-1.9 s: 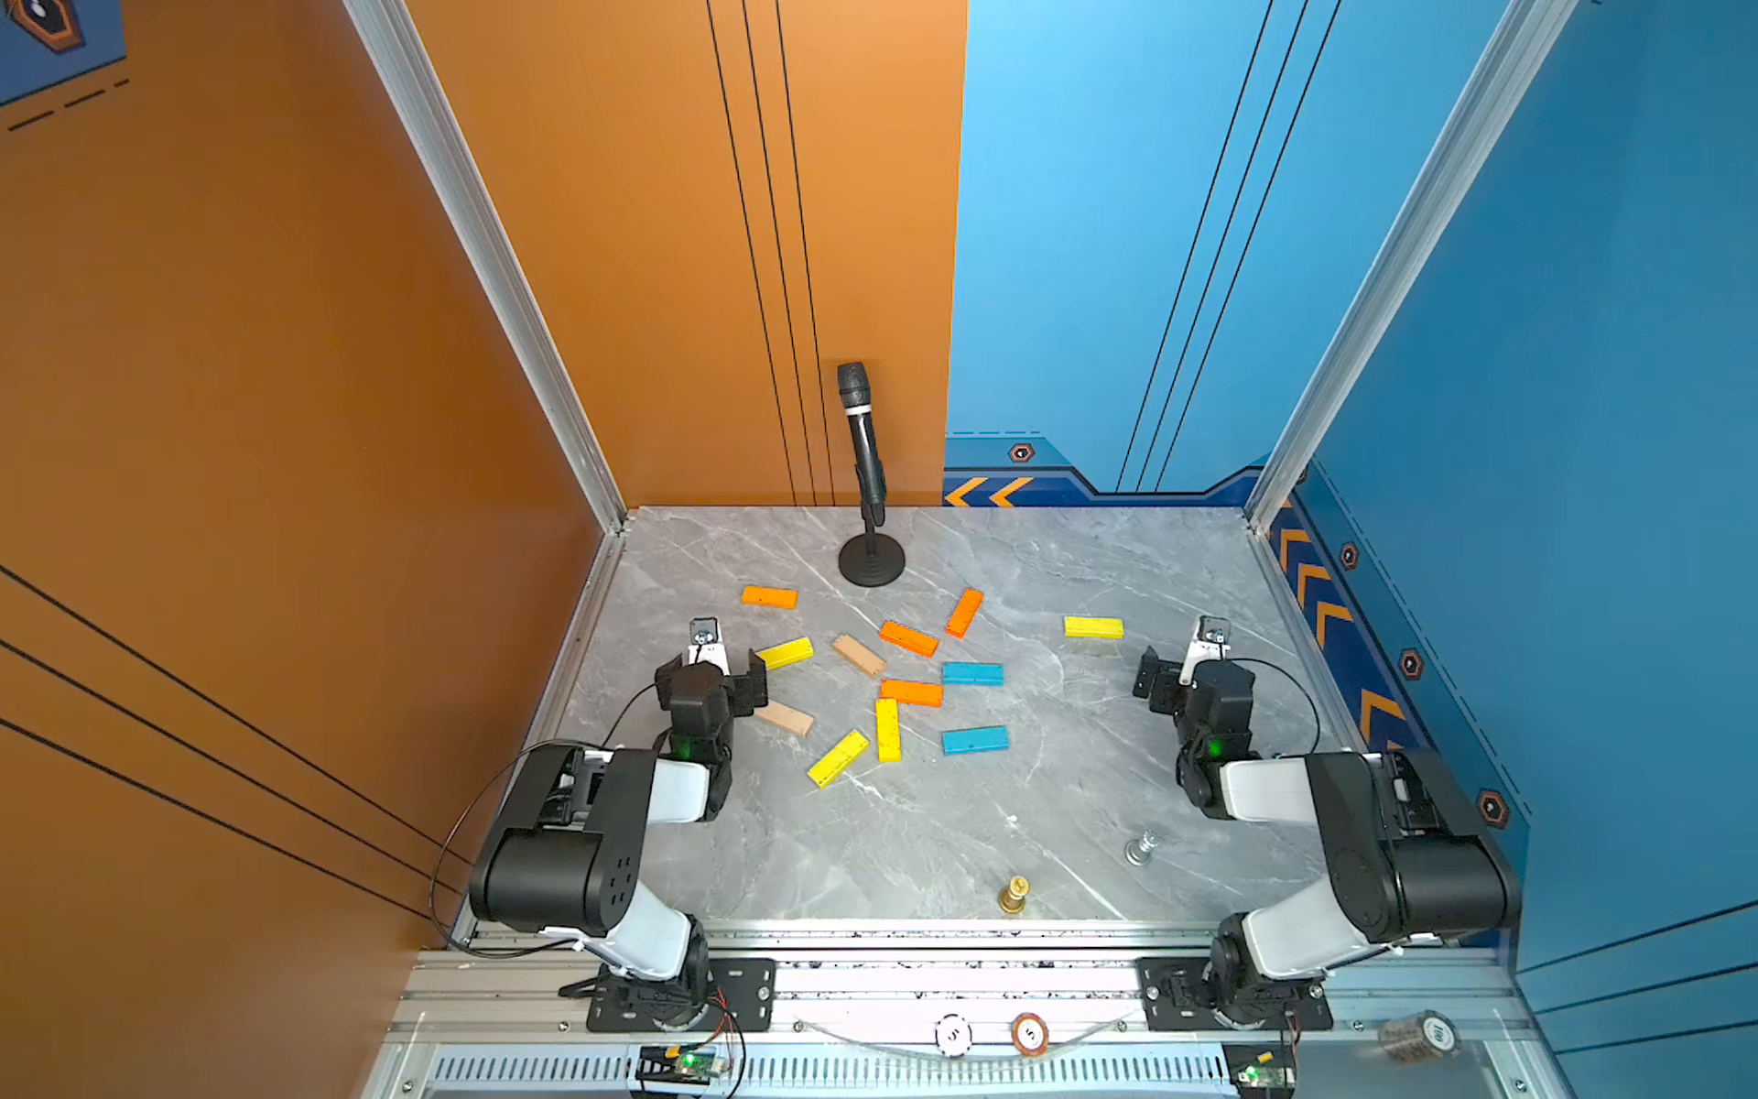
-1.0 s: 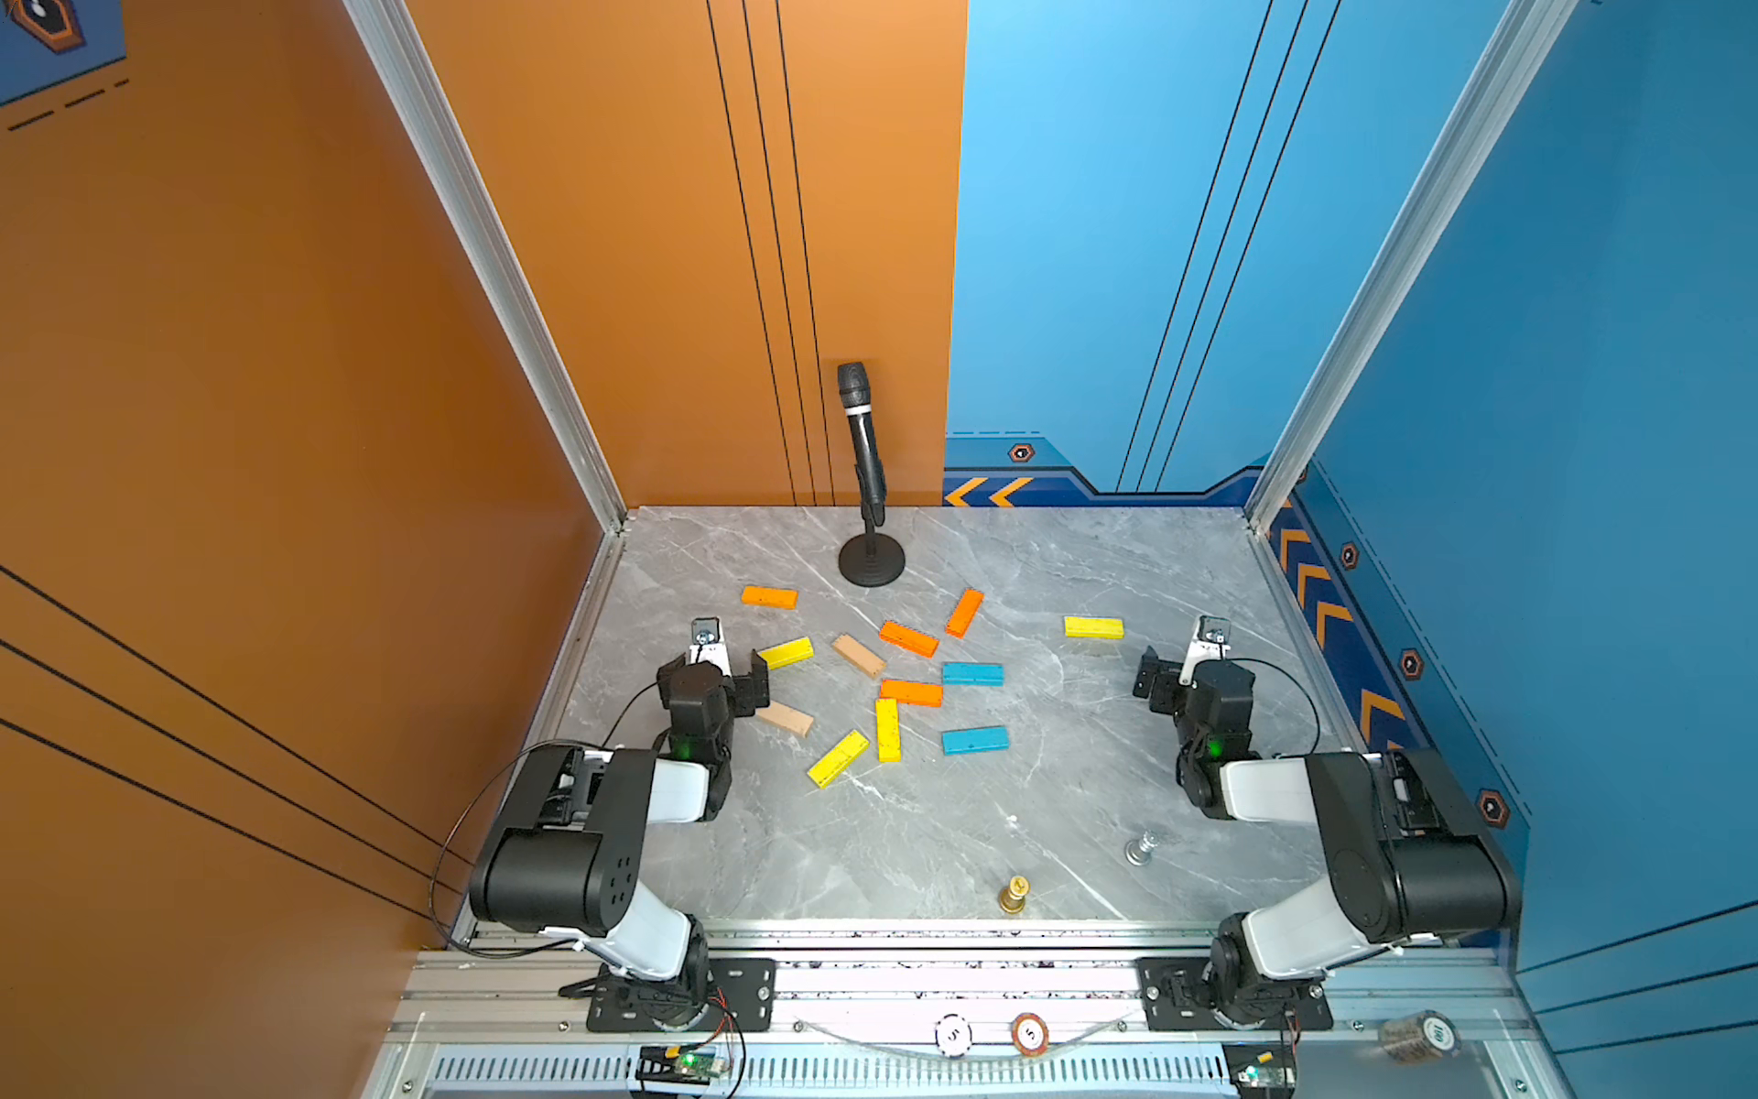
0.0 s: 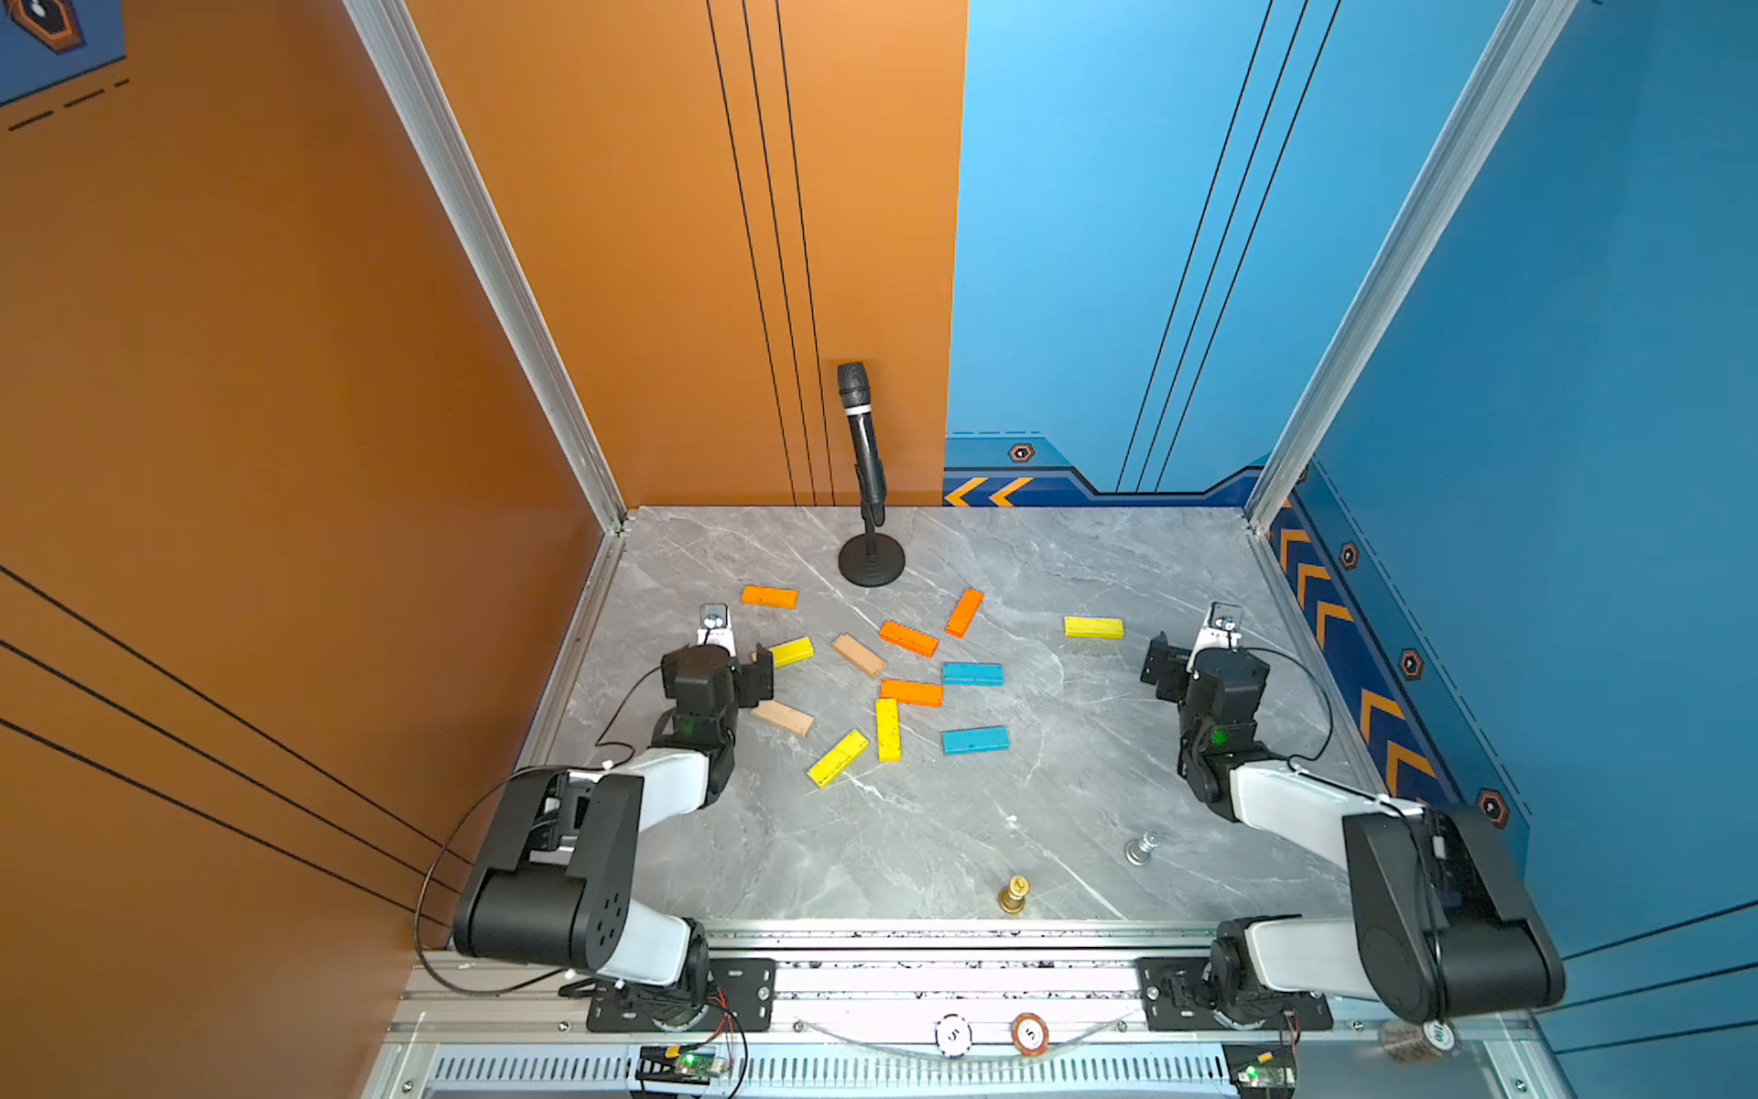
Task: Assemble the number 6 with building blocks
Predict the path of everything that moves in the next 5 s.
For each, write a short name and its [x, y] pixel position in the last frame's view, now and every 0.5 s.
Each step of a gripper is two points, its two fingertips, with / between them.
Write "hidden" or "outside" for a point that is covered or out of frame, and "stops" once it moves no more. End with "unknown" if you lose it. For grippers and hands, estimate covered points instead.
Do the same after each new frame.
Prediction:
robot's left gripper: [691, 651]/[756, 650] [680, 600]/[751, 592] [728, 631]/[794, 624] [771, 636]/[833, 633] [815, 639]/[873, 644] [816, 635]/[873, 642] [810, 633]/[868, 639] [810, 632]/[867, 637] [796, 630]/[854, 630] stops
robot's right gripper: [1163, 638]/[1235, 653] [1165, 602]/[1234, 631] [1054, 623]/[1122, 630] [1065, 634]/[1131, 638] [1064, 627]/[1126, 627] [1066, 631]/[1126, 630] [1059, 619]/[1113, 618] [1042, 596]/[1101, 596] [981, 624]/[1043, 609] [954, 678]/[989, 640] [955, 684]/[979, 649]

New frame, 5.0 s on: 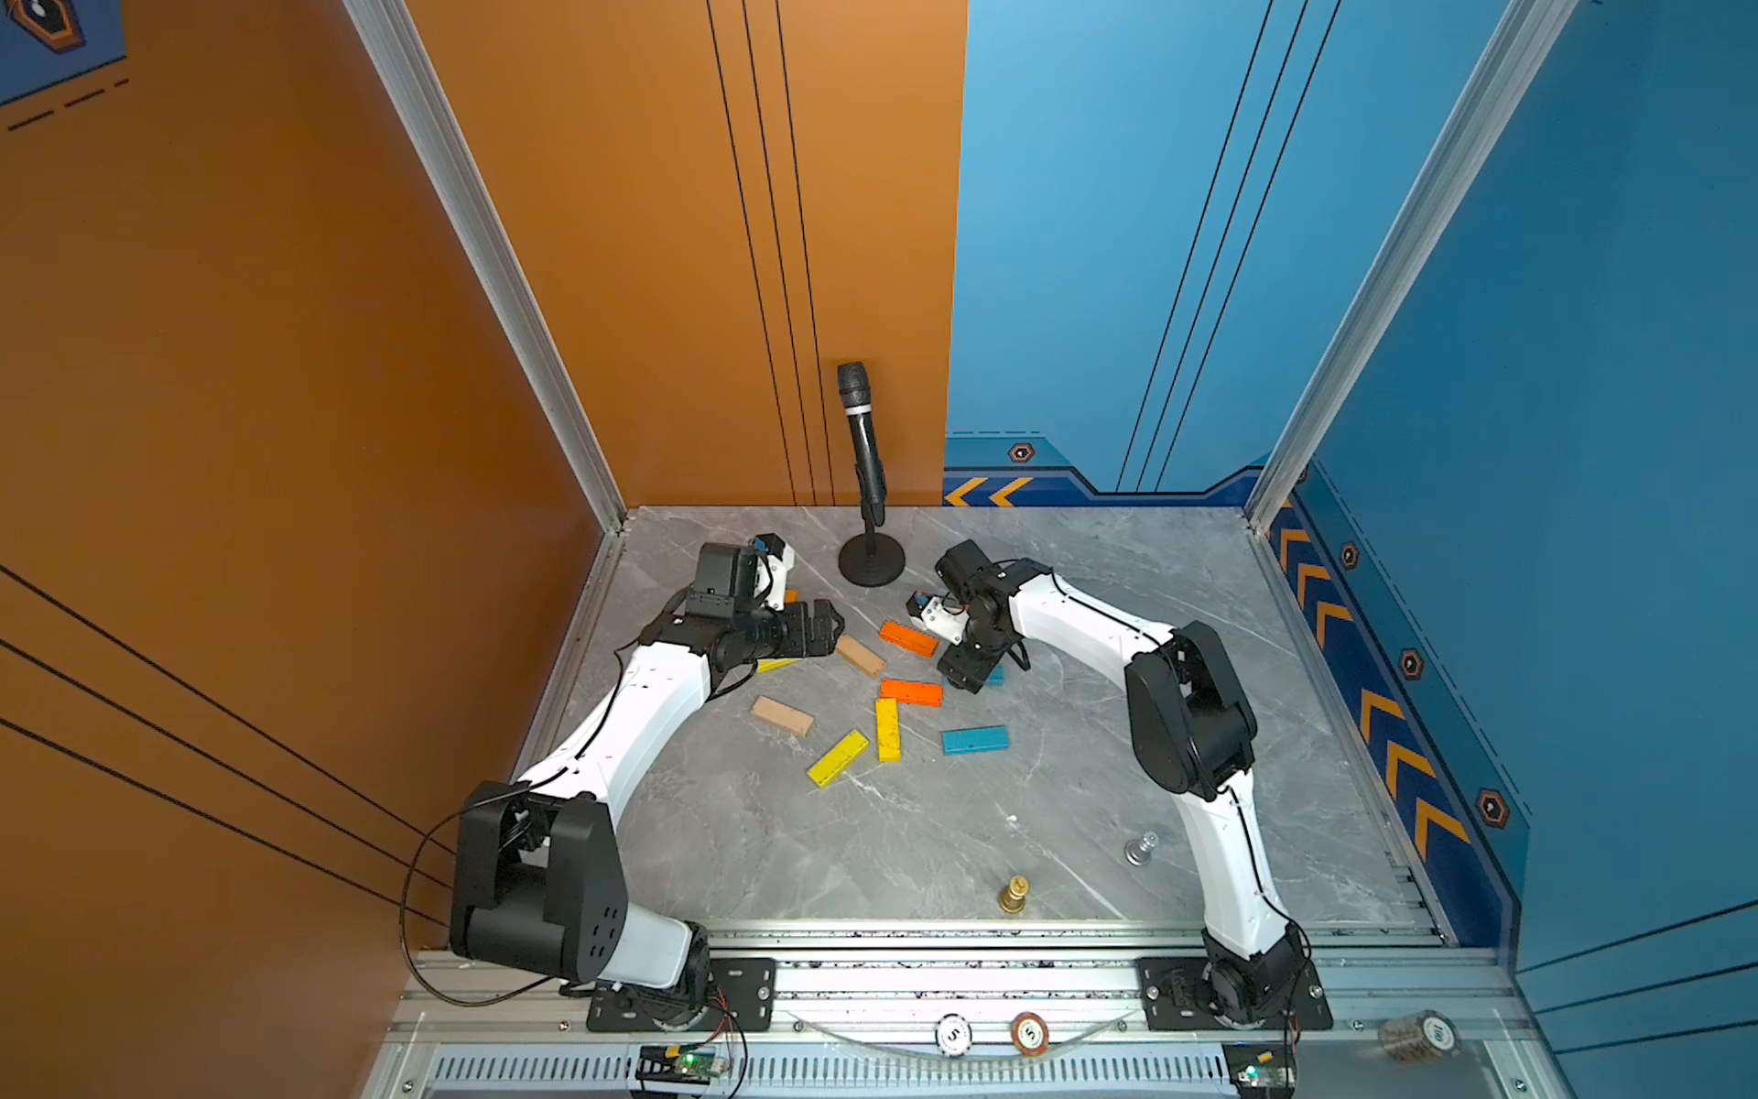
teal block: [972, 673] [972, 673] [1008, 671] [1030, 653] [1035, 636] stops
robot's left gripper: [784, 628]/[842, 625] [785, 628]/[843, 625] [786, 629]/[844, 625] [795, 630]/[853, 628] [799, 629]/[857, 628] [800, 629]/[858, 629] [801, 629]/[860, 629] [813, 633]/[872, 637] [830, 651]/[890, 660] [860, 654]/[914, 668] [866, 656]/[919, 671]
robot's right gripper: [955, 684]/[979, 649] [963, 685]/[978, 661] [994, 680]/[1006, 670] [1019, 660]/[1035, 657] [1024, 633]/[1040, 631] [1026, 630]/[1045, 629] [1025, 618]/[1057, 617] [1086, 592]/[1121, 600] [1084, 607]/[1116, 619] [1075, 595]/[1106, 605] [1063, 599]/[1095, 606]

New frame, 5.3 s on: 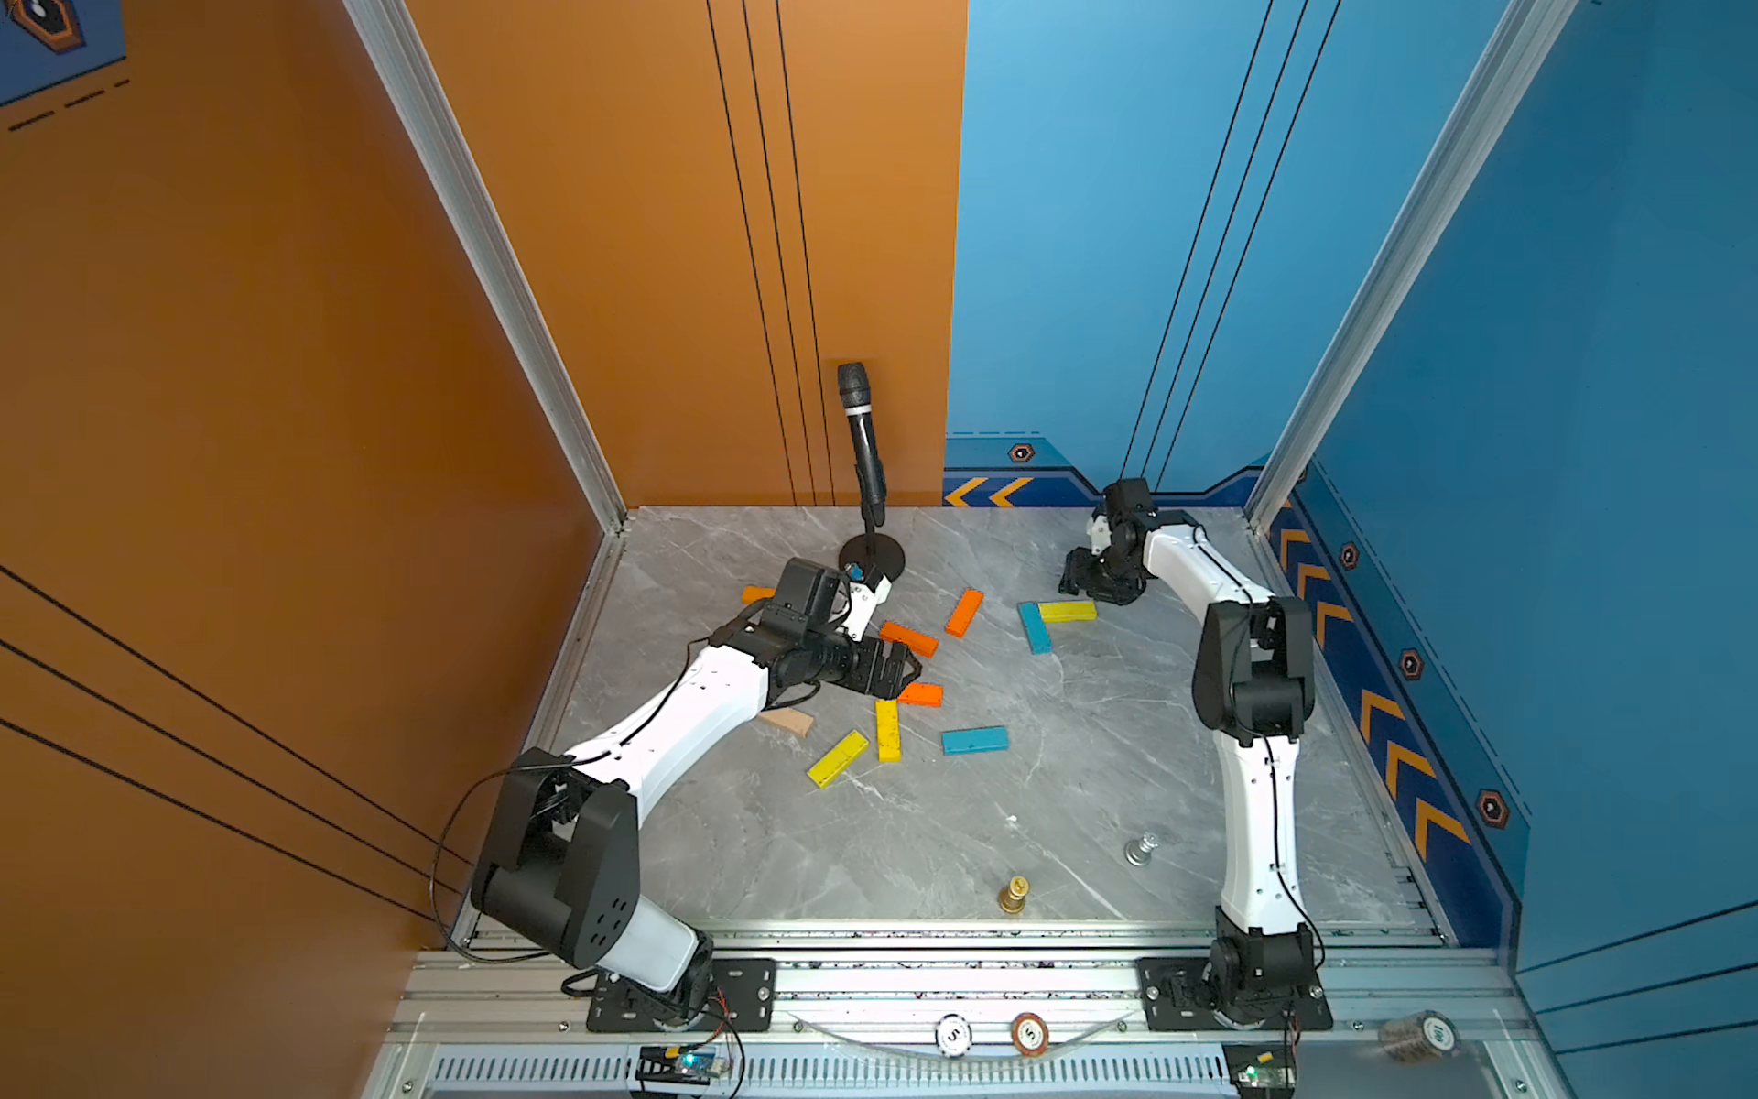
robot's left gripper: [866, 656]/[919, 671] [863, 655]/[917, 670] [859, 654]/[915, 668] [859, 654]/[914, 668] [859, 654]/[914, 668] [859, 654]/[914, 668] [859, 653]/[914, 667] [815, 633]/[875, 638] [777, 623]/[838, 619] stops
robot's right gripper: [1061, 589]/[1093, 596] [1045, 593]/[1081, 596] [1022, 630]/[1057, 626] [1021, 634]/[1052, 630] [1023, 637]/[1048, 634] [1024, 636]/[1046, 635] [1010, 603]/[1049, 600] [991, 639]/[1052, 630] [957, 730]/[1012, 692] [956, 767]/[976, 710] [966, 760]/[976, 717]

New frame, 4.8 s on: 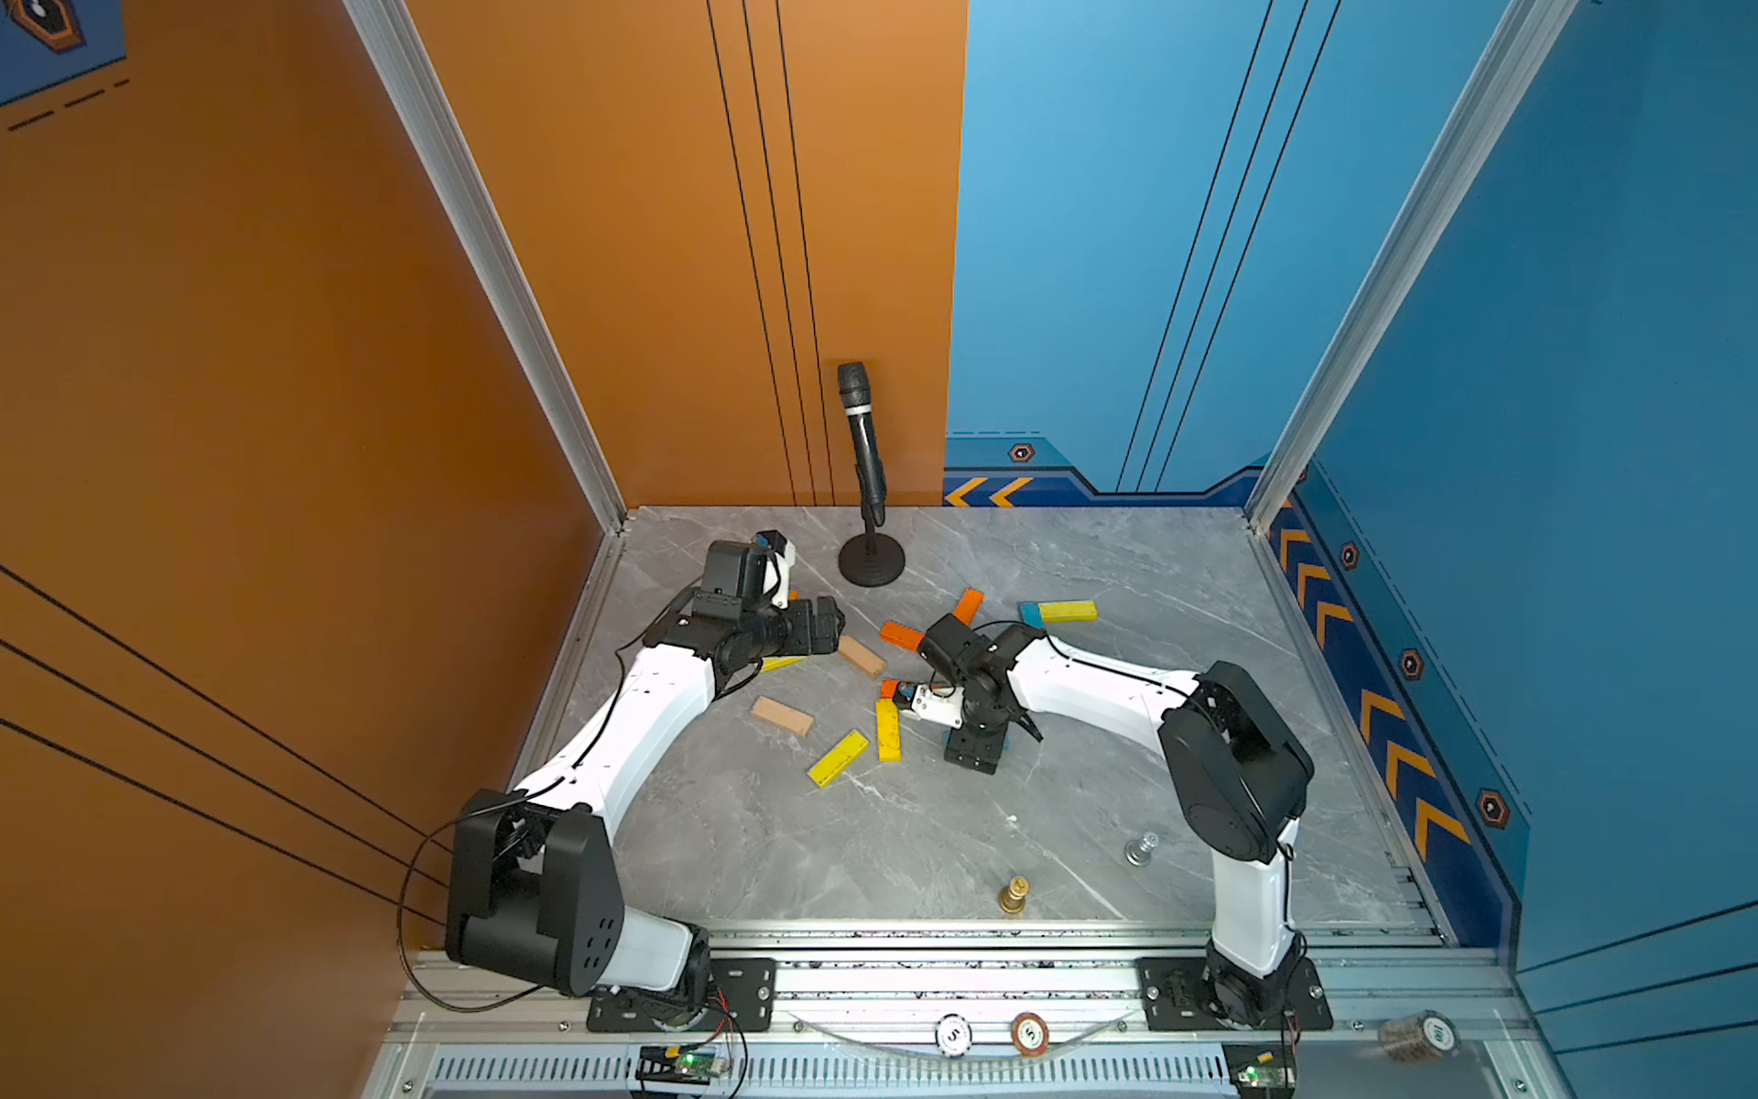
teal block: [975, 739] [975, 739] [1004, 719] [1025, 710] [1043, 705] [1058, 701] [1058, 701] [1058, 701] [1049, 687] stops
robot's right gripper: [966, 766]/[978, 717] [964, 754]/[972, 721] [980, 731]/[988, 716] [1028, 692]/[1043, 685] [1047, 694]/[1064, 690] [1038, 693]/[1067, 690] [1041, 690]/[1071, 687] [1047, 695]/[1065, 693] [1041, 684]/[1058, 682] stops

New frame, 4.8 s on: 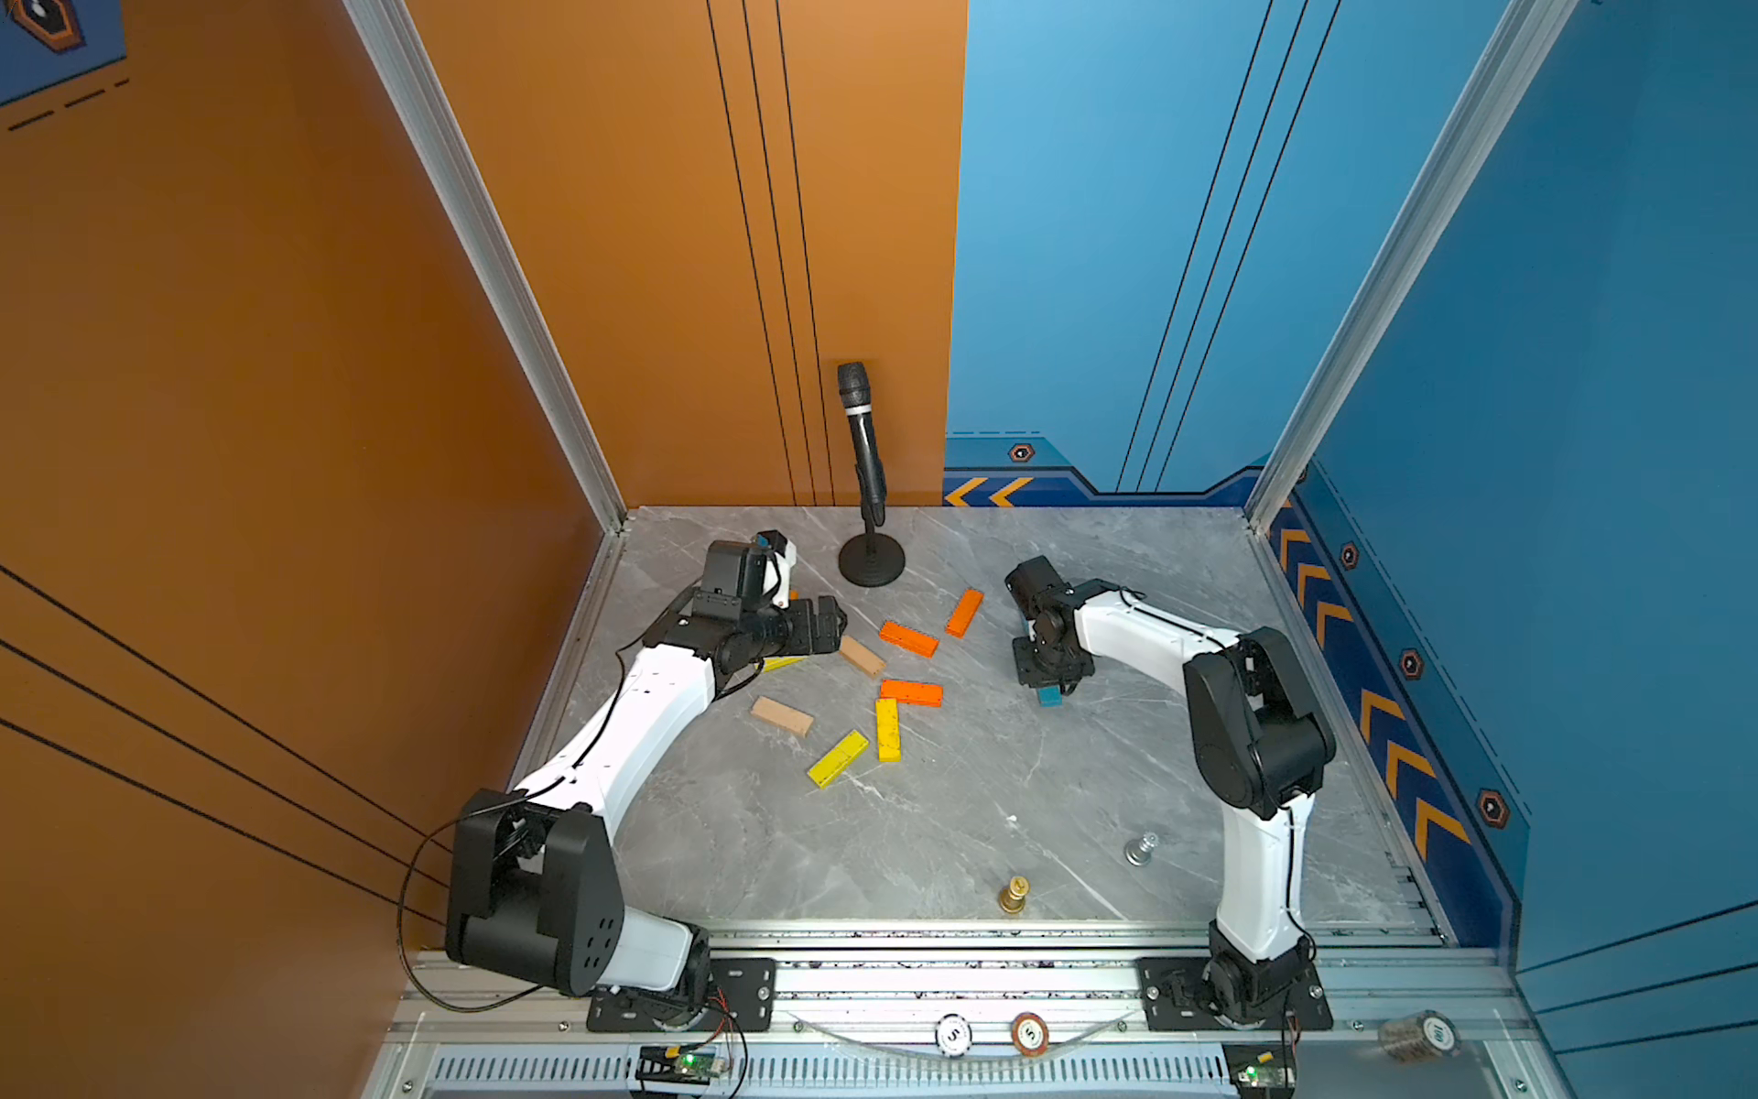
orange block: [964, 610] [964, 610] [964, 610] [964, 610] [964, 610] hidden [970, 615] [970, 618] hidden hidden [1099, 673]
robot's right gripper: [1036, 677]/[1053, 675] [1036, 676]/[1054, 675] [1037, 677]/[1057, 675] [1023, 655]/[1061, 653] [954, 630]/[1000, 632] [937, 612]/[979, 618] [960, 613]/[990, 619] [957, 615]/[974, 618] [947, 596]/[964, 600] [985, 627]/[1003, 631] [1095, 670]/[1112, 680]

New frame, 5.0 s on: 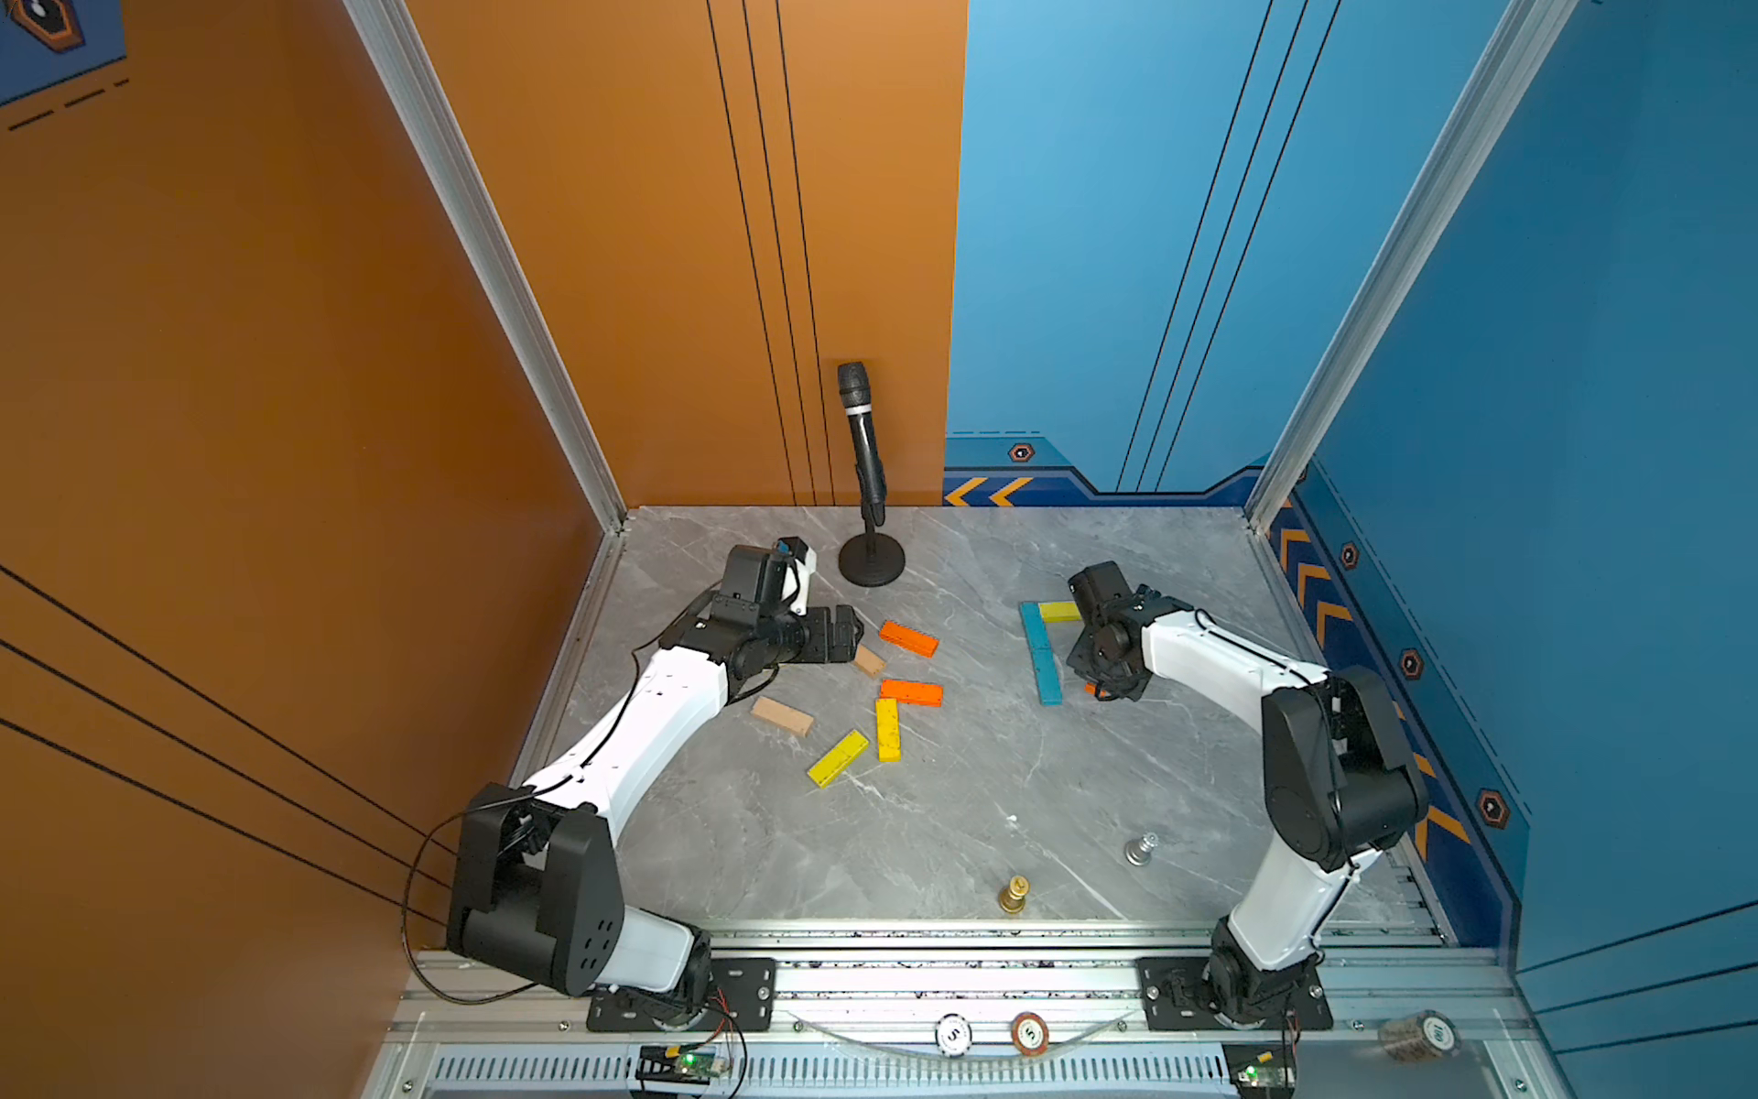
robot's right gripper: [1092, 668]/[1109, 677] [1093, 667]/[1107, 681] [1083, 643]/[1099, 671] [1071, 637]/[1087, 665] [1091, 628]/[1120, 642] [1128, 653]/[1161, 660] [1120, 650]/[1155, 650] stops

